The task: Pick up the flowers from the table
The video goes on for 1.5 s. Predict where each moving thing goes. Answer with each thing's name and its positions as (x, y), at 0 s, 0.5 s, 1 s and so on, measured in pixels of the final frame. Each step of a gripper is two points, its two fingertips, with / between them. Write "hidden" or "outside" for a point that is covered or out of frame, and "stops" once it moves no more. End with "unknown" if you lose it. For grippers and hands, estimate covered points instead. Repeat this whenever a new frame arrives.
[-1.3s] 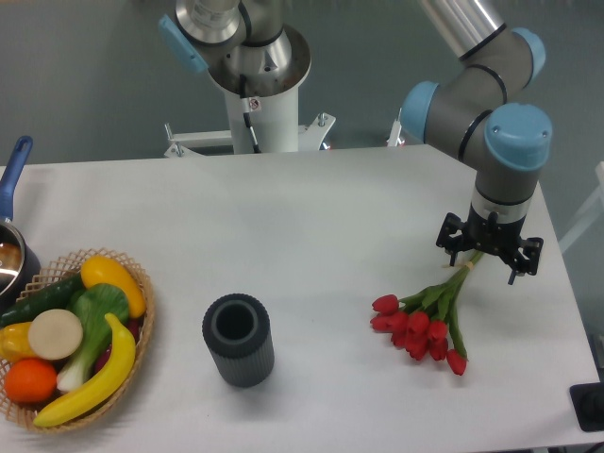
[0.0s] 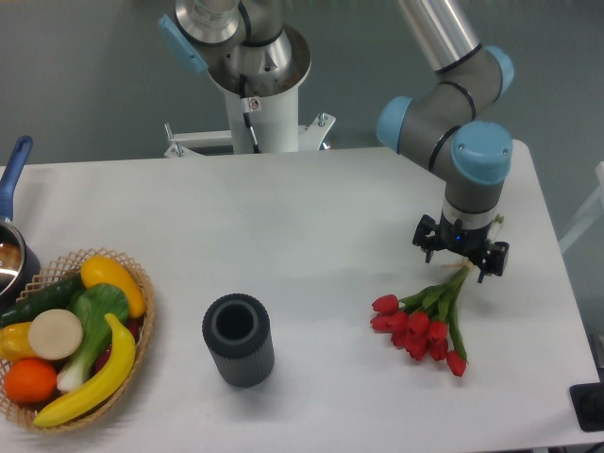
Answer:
robot gripper: (428, 262)/(480, 282) (415, 276)/(465, 298) (428, 279)/(464, 295) (441, 283)/(462, 291)

